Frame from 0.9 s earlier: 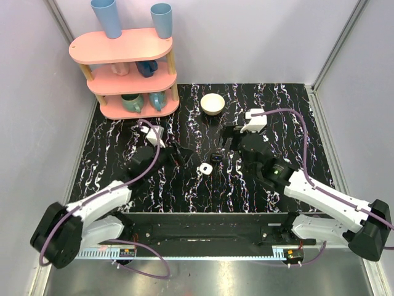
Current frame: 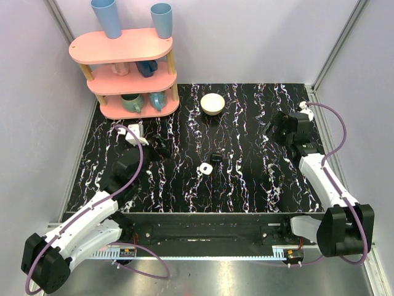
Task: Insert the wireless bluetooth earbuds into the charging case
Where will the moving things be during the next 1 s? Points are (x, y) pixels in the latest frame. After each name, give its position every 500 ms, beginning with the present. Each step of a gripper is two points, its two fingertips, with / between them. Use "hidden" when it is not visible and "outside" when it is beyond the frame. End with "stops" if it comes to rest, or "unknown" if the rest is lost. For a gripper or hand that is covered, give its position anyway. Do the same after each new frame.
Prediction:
left gripper: (172, 141)/(170, 157) (162, 138)/(165, 154) (150, 134)/(159, 150)

